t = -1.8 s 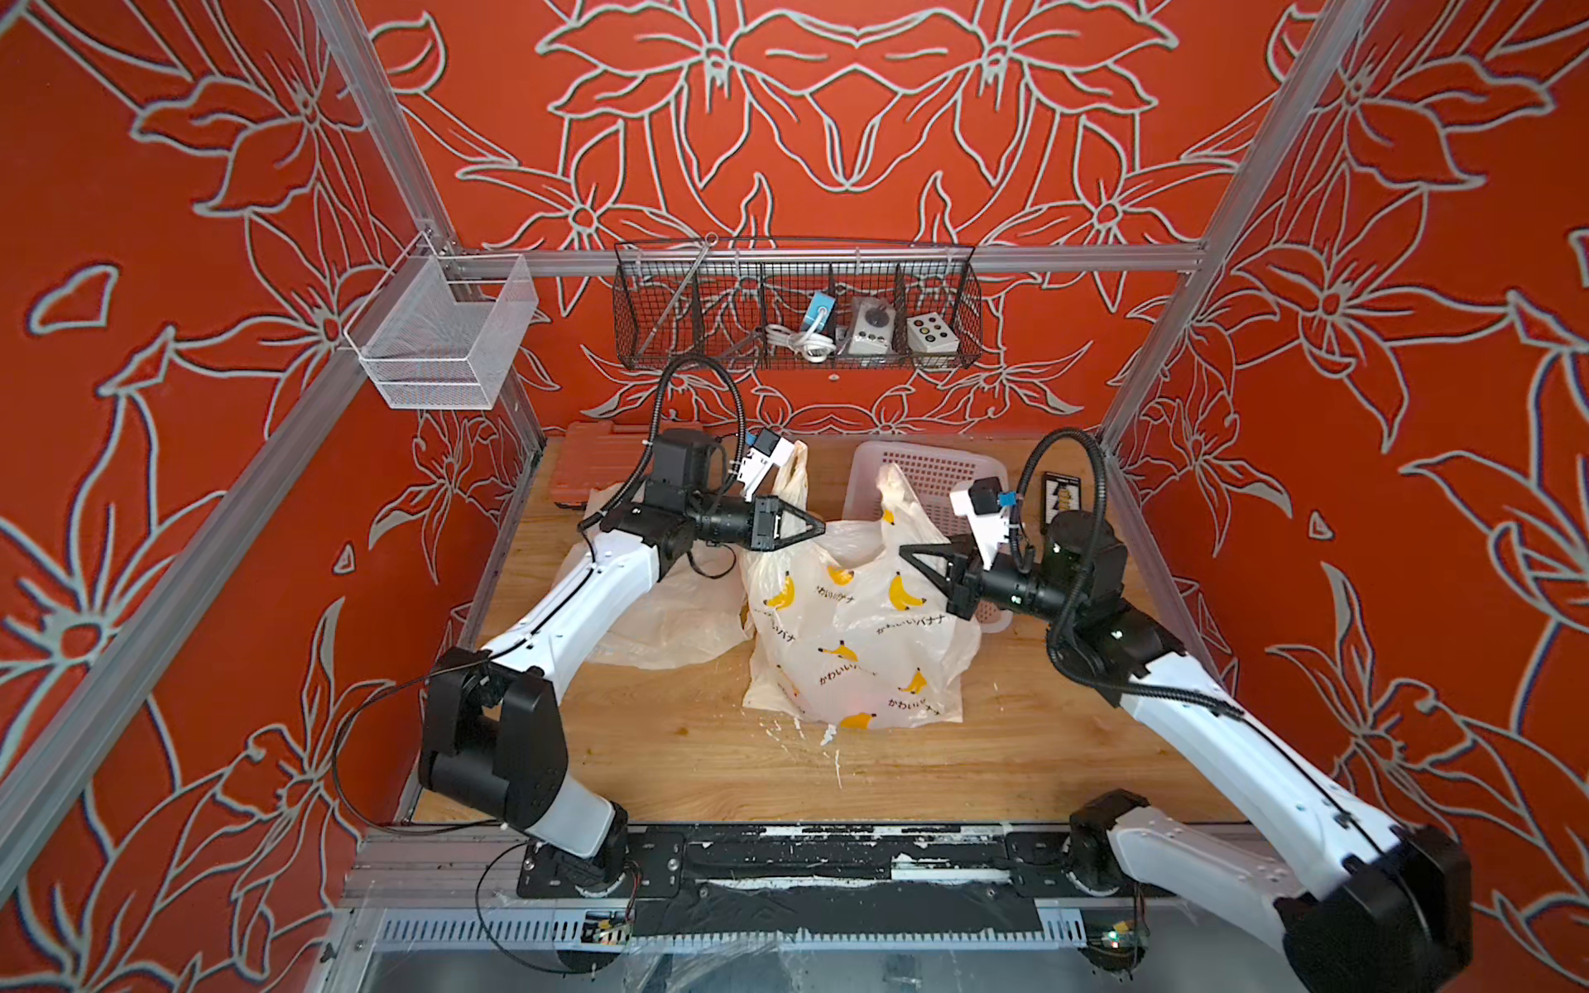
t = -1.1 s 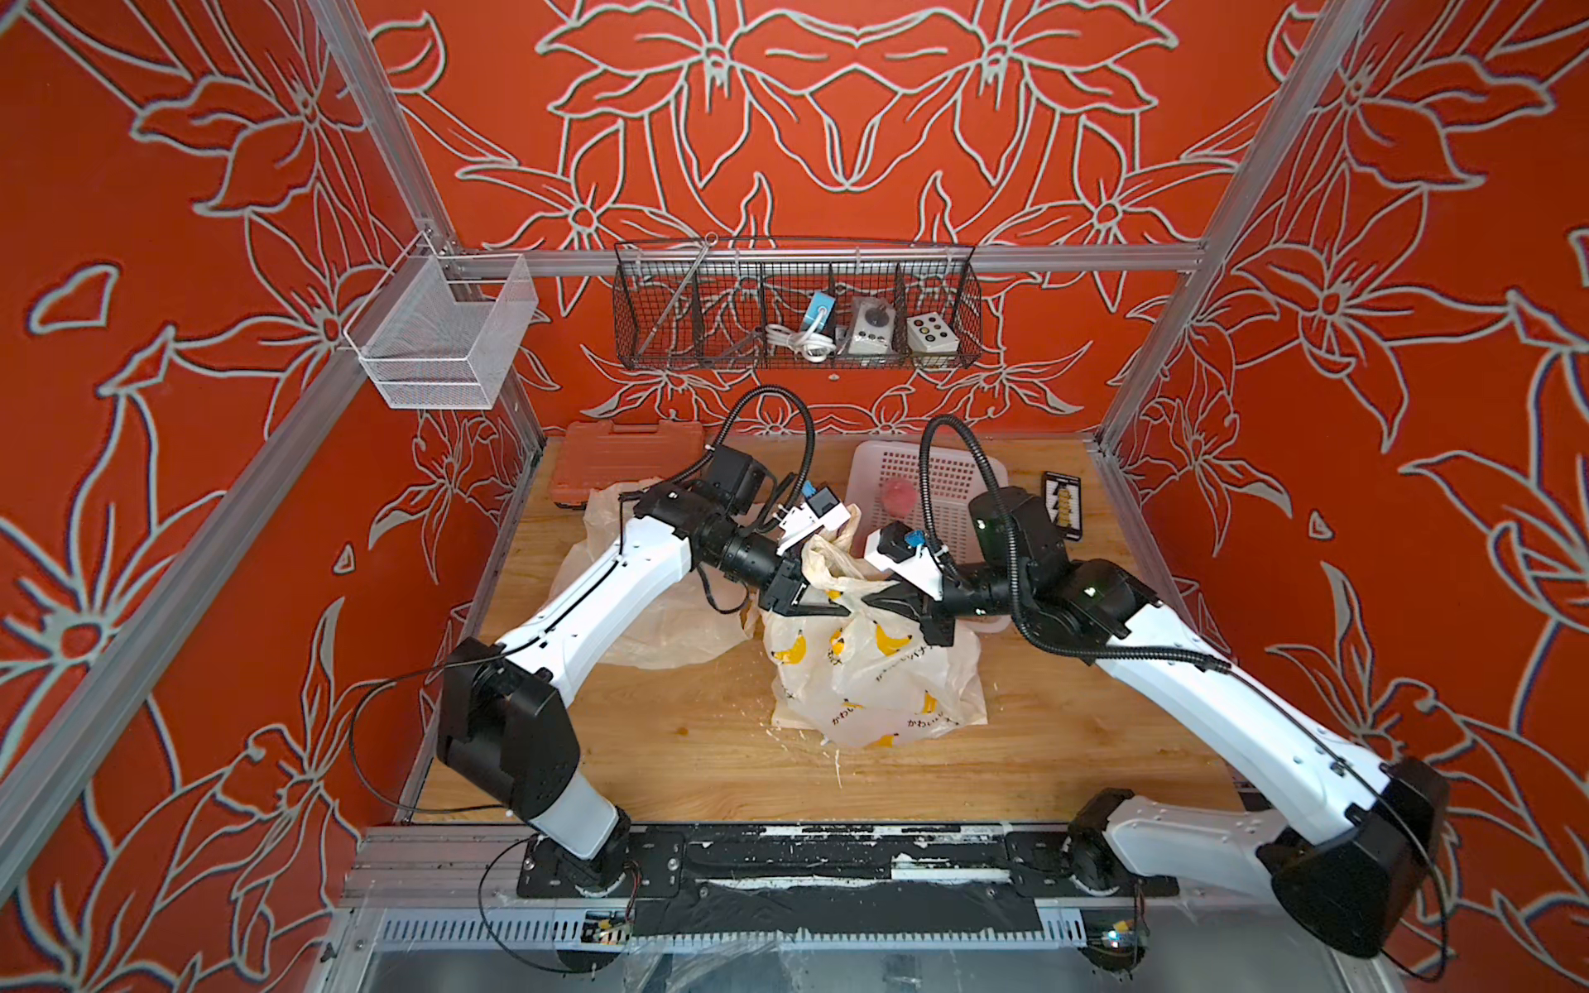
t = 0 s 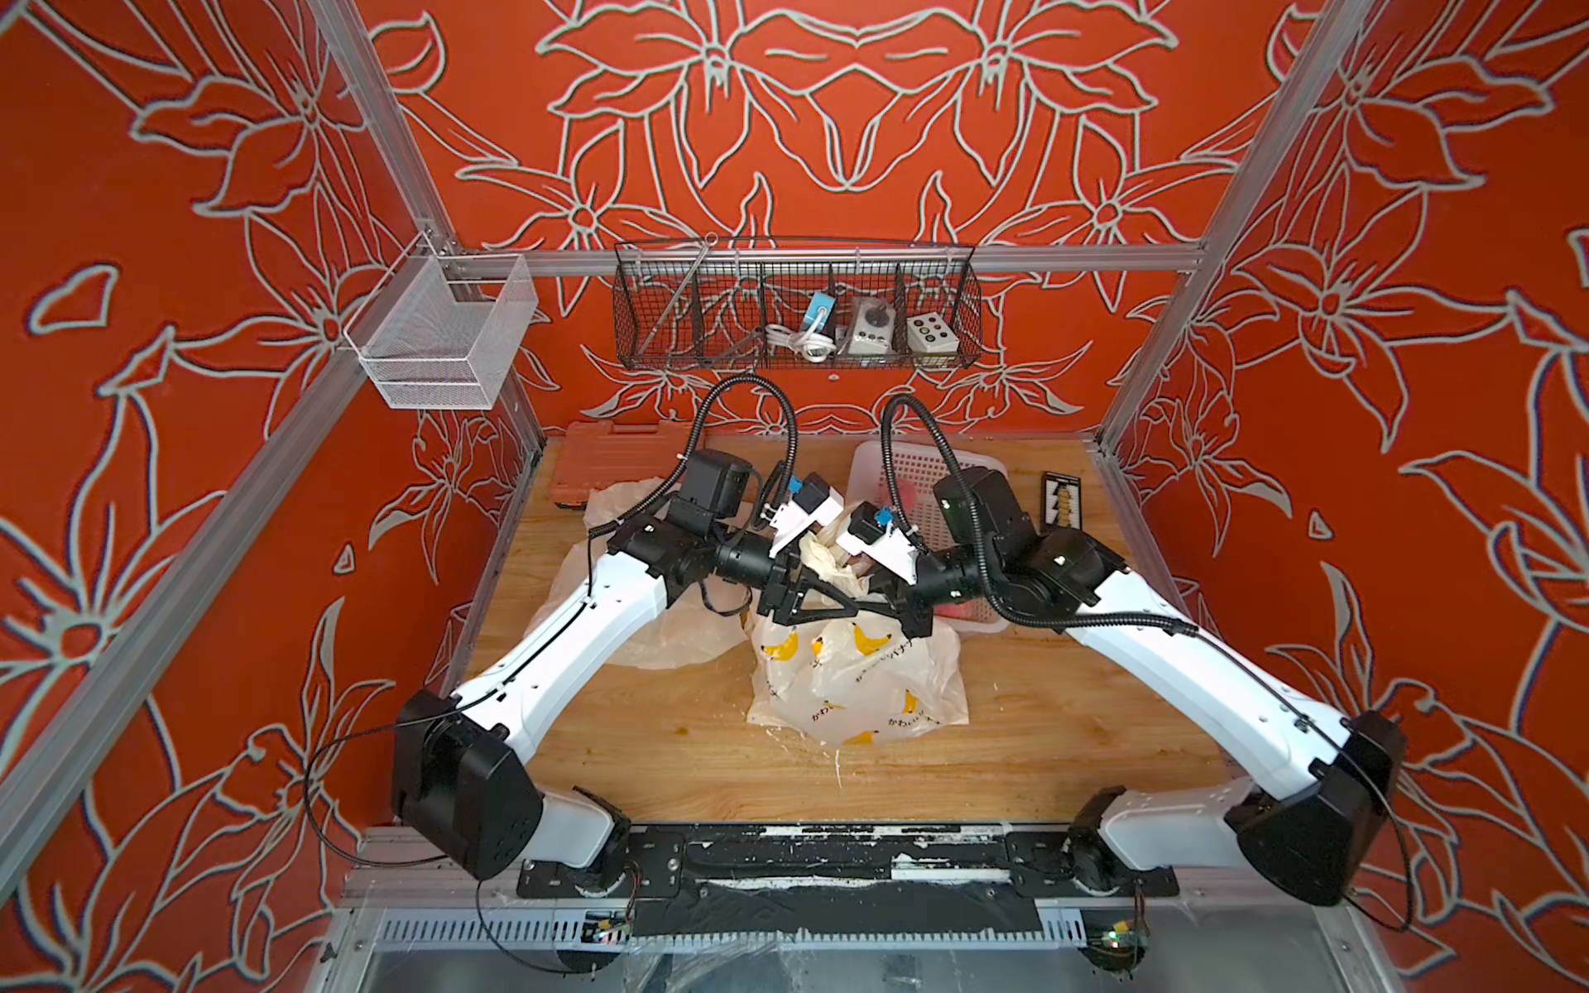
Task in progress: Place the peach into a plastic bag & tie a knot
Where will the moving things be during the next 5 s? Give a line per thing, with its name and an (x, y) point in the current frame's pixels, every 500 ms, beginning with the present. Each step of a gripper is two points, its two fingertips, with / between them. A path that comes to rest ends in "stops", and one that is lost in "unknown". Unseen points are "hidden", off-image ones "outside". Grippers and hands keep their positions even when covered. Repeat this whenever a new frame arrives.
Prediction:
banana-print plastic bag: (857, 655) (857, 648) (849, 638) (842, 637) (835, 635) (829, 633) (829, 633) (827, 639) stops
robot's left gripper: (856, 579)/(856, 610) (862, 575)/(862, 587) (859, 585)/(859, 587) (858, 591)/(858, 593) (849, 576)/(850, 579) (851, 572)/(851, 573) (850, 571)/(851, 573) (844, 578)/(845, 580) (836, 582)/(839, 585) (824, 577)/(825, 577) (821, 577)/(823, 578)
robot's right gripper: (841, 602)/(842, 601) (842, 603)/(842, 602) (867, 603)/(881, 568) (846, 533)/(869, 526) (873, 526)/(874, 525) (895, 543)/(896, 543) (887, 580)/(888, 579) (823, 616)/(824, 616) (824, 609)/(825, 609) (835, 612)/(836, 611) (794, 611)/(795, 610)

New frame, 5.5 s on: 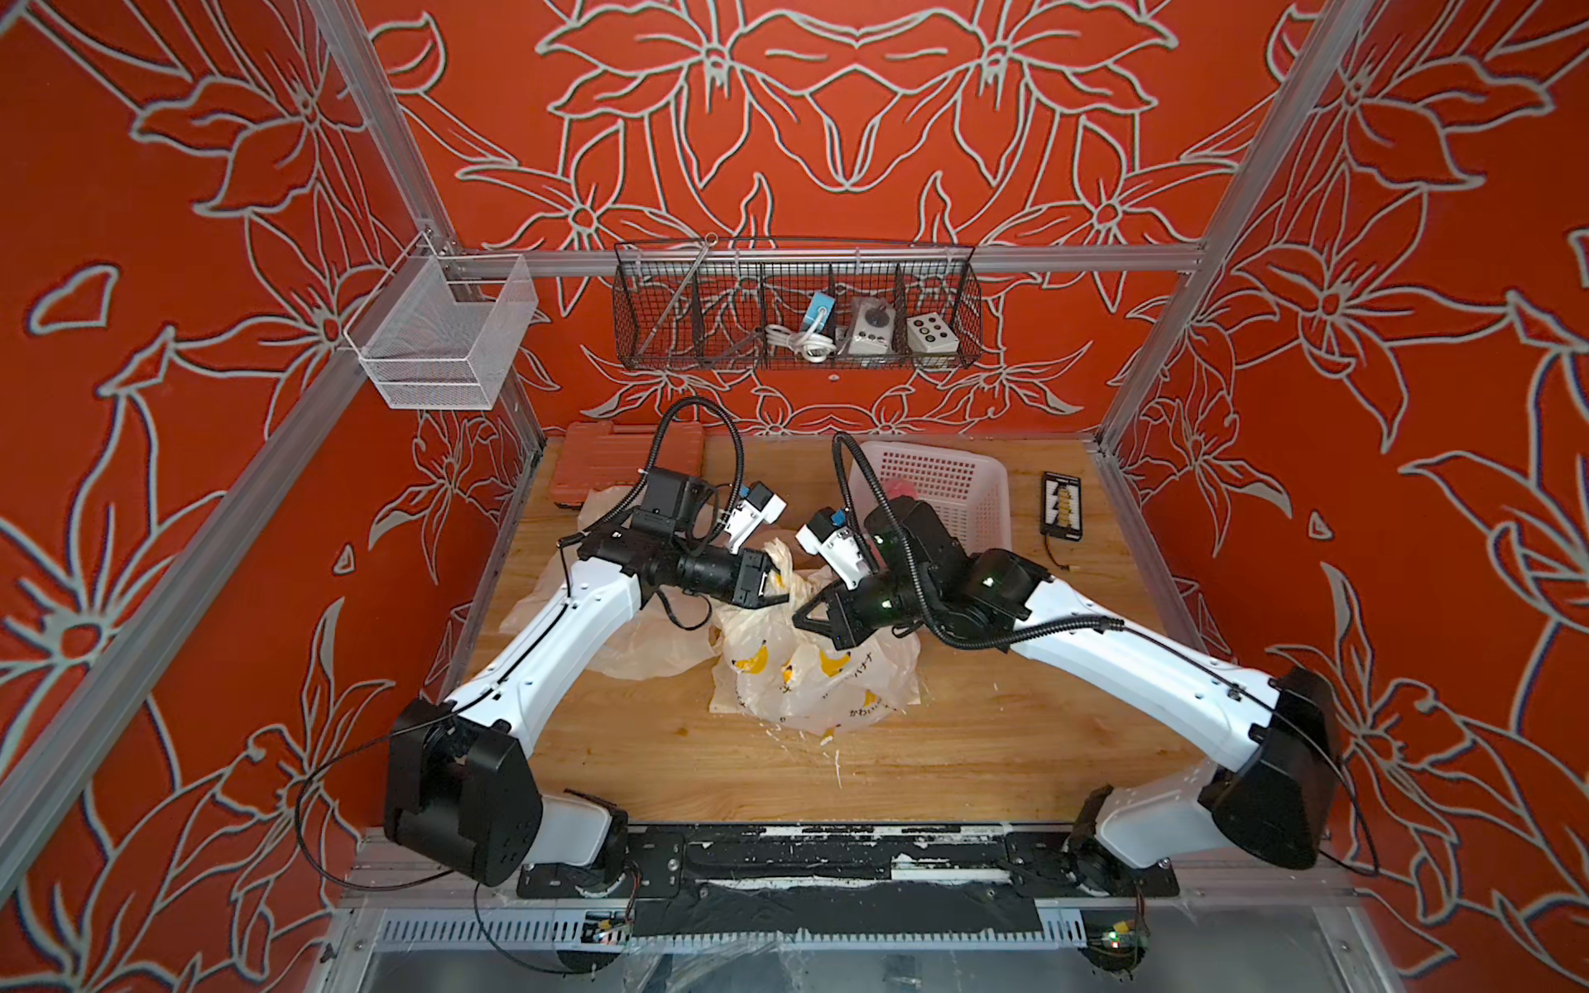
robot's right gripper: (794, 624)/(795, 623) (794, 621)/(795, 621) (791, 629)/(791, 629) (782, 620)/(783, 620) (801, 612)/(802, 612) (802, 626)/(802, 626) (787, 637)/(788, 637) (785, 639)/(786, 639) (808, 639)/(816, 634) (817, 632)/(833, 590) (795, 647)/(802, 620)

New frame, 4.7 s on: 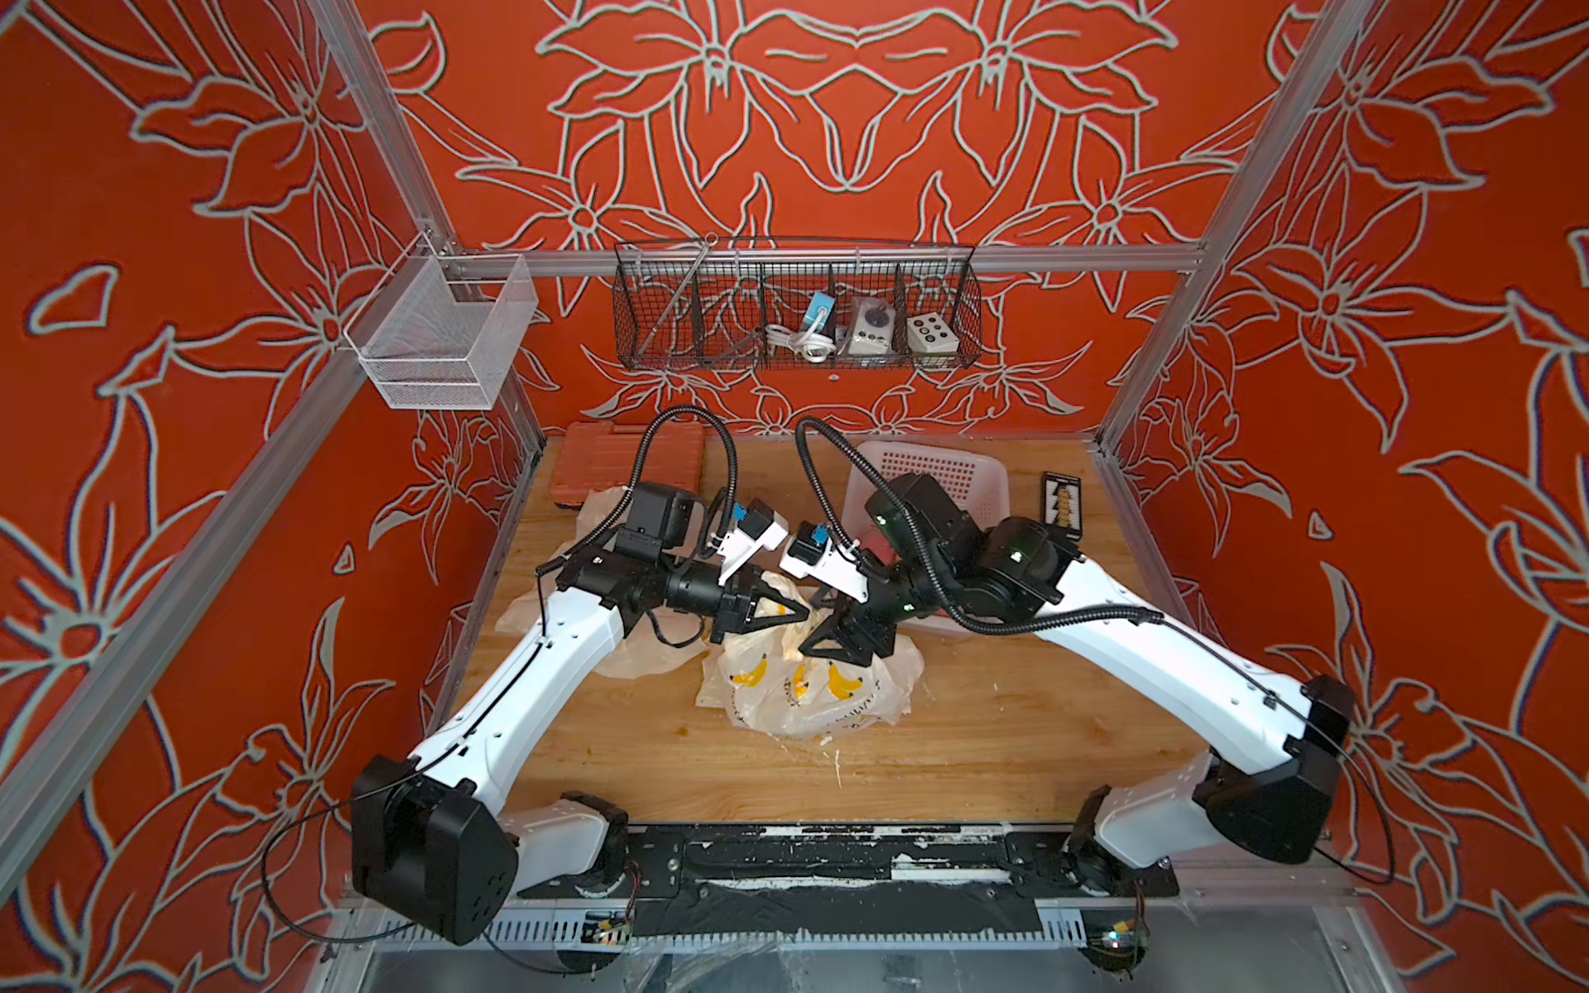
banana-print plastic bag: (809, 665) (809, 668) (809, 673) (812, 669) (814, 664) (812, 660) (809, 655) (790, 645) (792, 634) (794, 630) (807, 641)
robot's left gripper: (806, 613)/(806, 614) (805, 610)/(806, 611) (787, 612)/(794, 635) (793, 626)/(801, 641) (806, 618)/(806, 619) (841, 612)/(844, 617) (816, 613)/(831, 657) (767, 573)/(791, 603) (829, 599)/(834, 606) (791, 585)/(811, 612) (762, 536)/(779, 554)
robot's right gripper: (802, 648)/(813, 606) (795, 637)/(798, 627) (799, 624)/(799, 623) (807, 620)/(808, 619) (824, 583)/(825, 581) (825, 564)/(828, 562) (826, 553)/(827, 552) (830, 547)/(831, 546) stops

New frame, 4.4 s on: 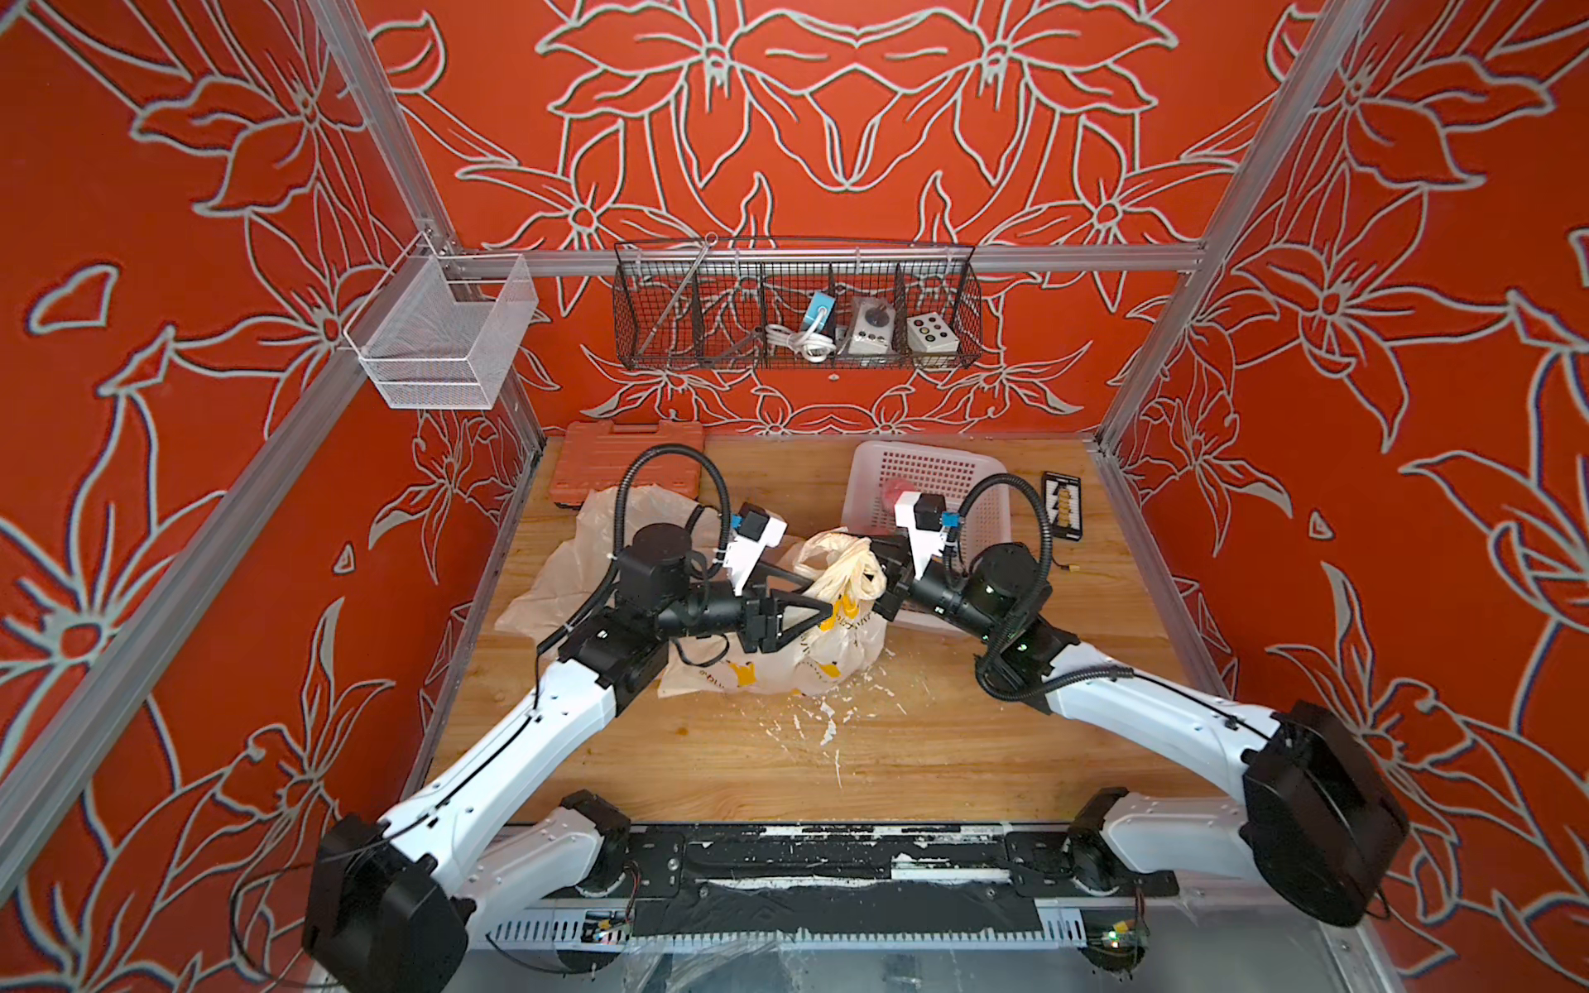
banana-print plastic bag: (792, 628) (804, 639) (817, 649) (815, 656) (804, 660) (806, 666) (803, 667) (799, 661) (795, 650) (802, 655) (812, 664)
robot's left gripper: (812, 587)/(829, 610) (758, 548)/(777, 568) (824, 577)/(833, 590) (807, 571)/(827, 597) (788, 543)/(807, 568) (805, 554)/(816, 572) (814, 563)/(814, 565) (808, 559)/(808, 560) (805, 559)/(805, 560) (809, 560)/(810, 561) (777, 566)/(778, 566)
robot's right gripper: (838, 539)/(839, 538) (837, 544)/(838, 543) (833, 545)/(834, 544) (825, 547)/(825, 546) (820, 555)/(820, 554) (818, 559)/(818, 558) (816, 562)/(817, 558) (872, 576)/(883, 564) (865, 590)/(884, 590) (833, 601)/(846, 605) (910, 611)/(911, 611)

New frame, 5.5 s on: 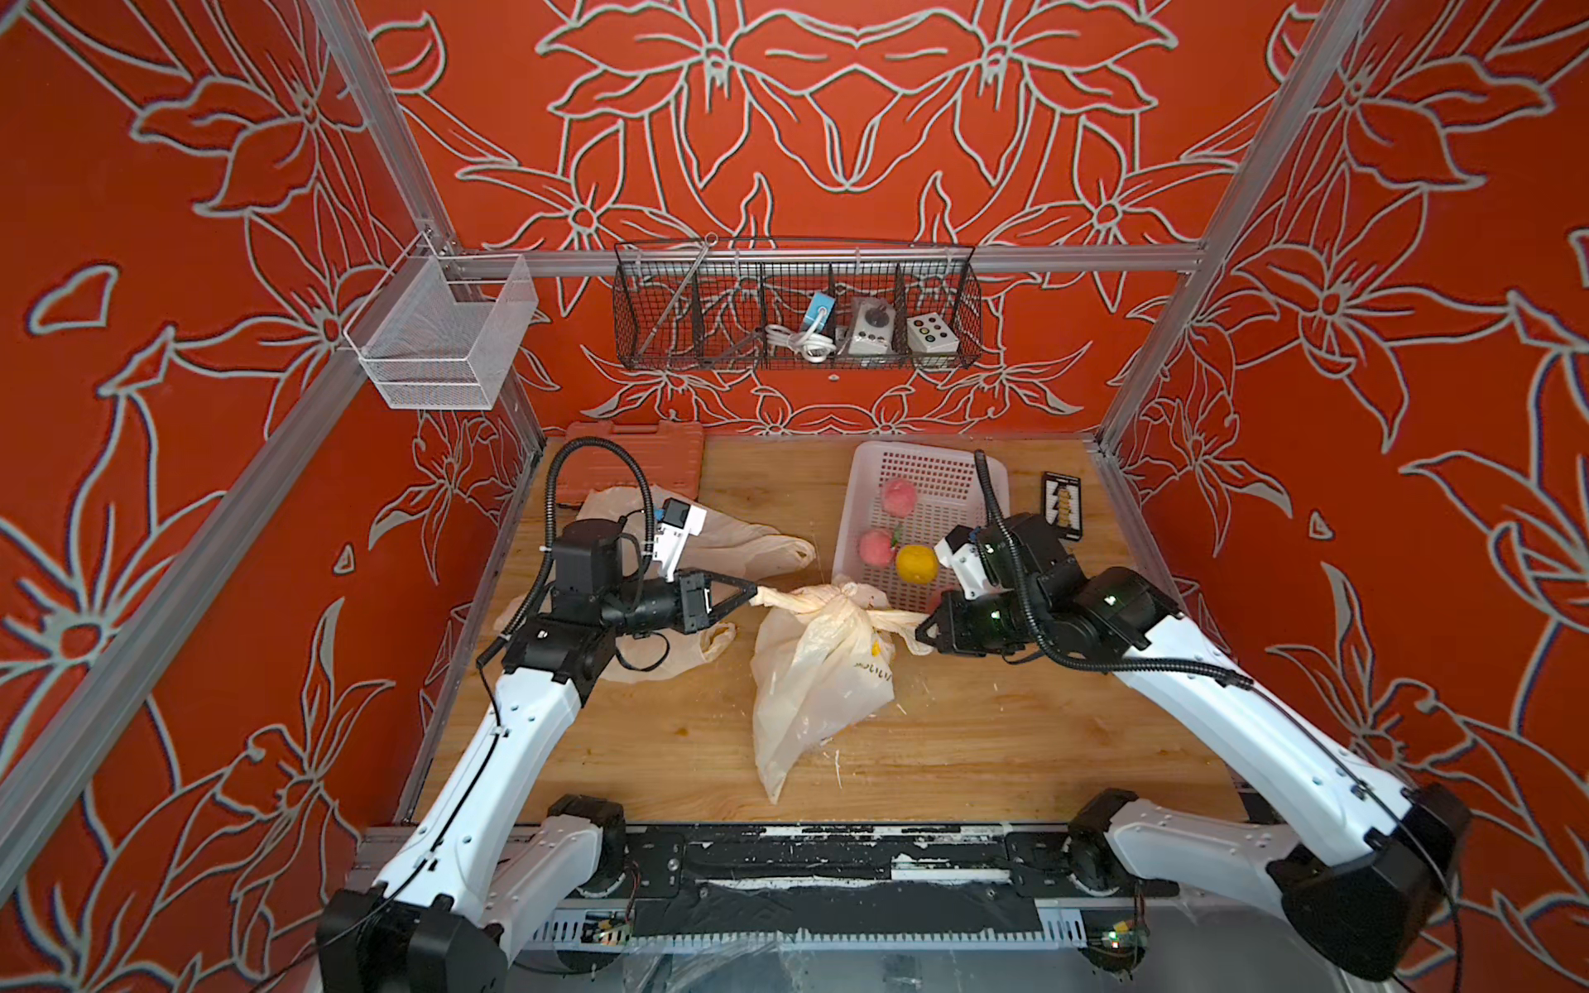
banana-print plastic bag: (822, 673) (819, 675) (818, 674) (820, 678) (828, 688) (826, 689) (832, 662) (927, 546) (1065, 571) (1053, 606) (1055, 616)
robot's left gripper: (750, 587)/(754, 588) (754, 608)/(777, 612) (779, 603)/(788, 602) (731, 598)/(732, 598) (732, 622)/(733, 622) (761, 600)/(764, 599) (664, 538)/(693, 528) (693, 581)/(740, 583) (765, 517)/(802, 538) (774, 538)/(800, 563) (771, 497)/(798, 527)
robot's right gripper: (919, 633)/(920, 633) (905, 626)/(906, 626) (904, 628)/(905, 629) (954, 625)/(955, 625) (959, 645)/(978, 647) (865, 646)/(916, 622) (840, 663)/(841, 662) (995, 507)/(996, 508) (1079, 552)/(1080, 552) (1055, 569)/(1082, 579) (1045, 543)/(1078, 550)

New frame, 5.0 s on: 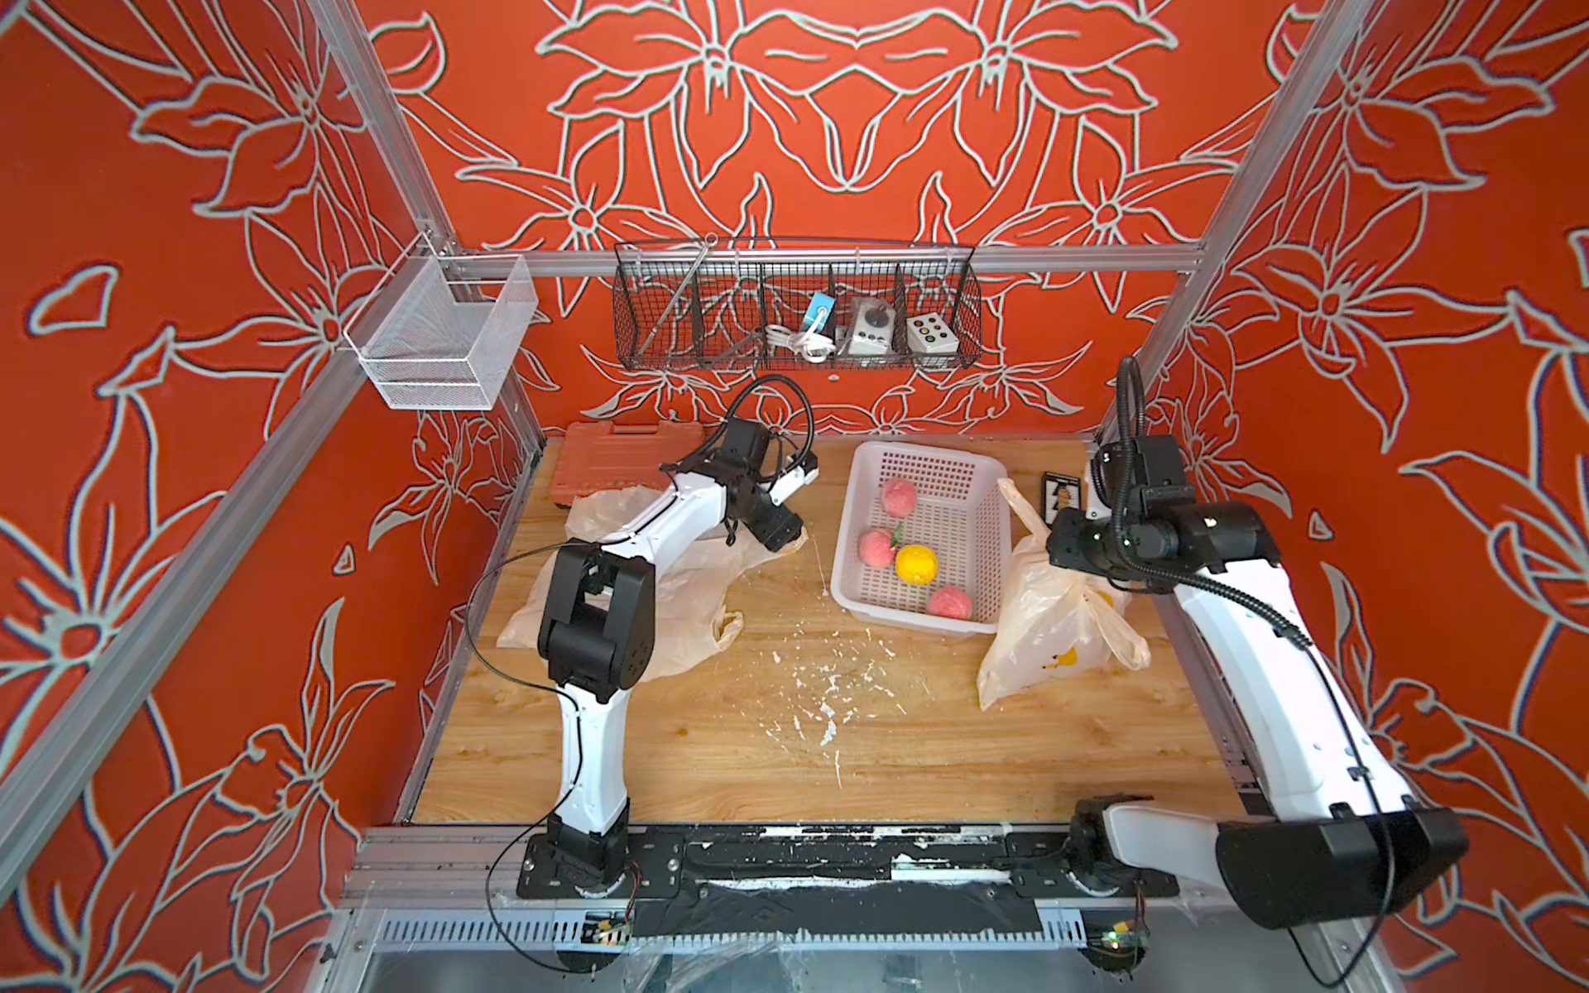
plain translucent plastic bag: (631, 586) (631, 586) (655, 583) (693, 593) (710, 627) (738, 626) (770, 611) (767, 611) (747, 638) (753, 636) (760, 633)
yellow peach: (916, 564) (916, 564) (916, 564) (916, 564) (896, 551) (859, 528) hidden (723, 683) (710, 710) stops
pink peach: (876, 546) (876, 546) (876, 546) (876, 546) (876, 546) (876, 546) hidden hidden (876, 546) (860, 545) (841, 543)
robot's left gripper: (770, 502)/(797, 533) (769, 530)/(790, 553) (768, 493)/(769, 494) (753, 444)/(754, 444) (768, 465)/(769, 465) (782, 464)/(783, 464) (818, 450)/(820, 450) (761, 447)/(762, 447) (750, 466)/(751, 466) stops
robot's right gripper: (1049, 543)/(1082, 551) (995, 545)/(1023, 549) (905, 546)/(948, 547) (895, 563)/(948, 557) (910, 565)/(944, 565) (863, 530)/(890, 529) (775, 548)/(803, 555) (805, 552)/(844, 552) (885, 534)/(928, 550) (859, 538)/(894, 548) (875, 539)/(904, 545)

